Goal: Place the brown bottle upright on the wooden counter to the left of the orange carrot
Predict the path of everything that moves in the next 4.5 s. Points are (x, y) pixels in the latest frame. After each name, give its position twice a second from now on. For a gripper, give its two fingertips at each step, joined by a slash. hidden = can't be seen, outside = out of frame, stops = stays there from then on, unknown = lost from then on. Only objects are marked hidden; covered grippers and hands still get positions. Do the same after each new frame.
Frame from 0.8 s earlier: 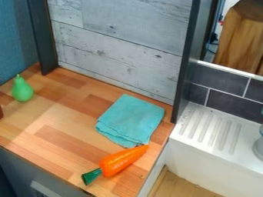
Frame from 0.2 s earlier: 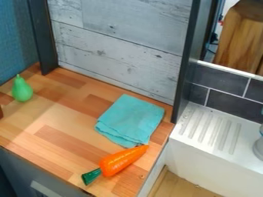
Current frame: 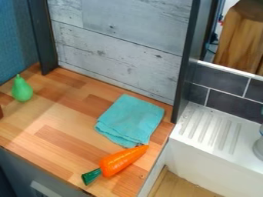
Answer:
brown bottle: (0, 110) (0, 110) (0, 110) (0, 102) (0, 94) (0, 85) (29, 101) (63, 126) (73, 138) (74, 139)
black robot gripper: outside outside outside outside outside outside outside (42, 103)/(55, 105) (55, 120)/(68, 122) (42, 101)/(65, 102)

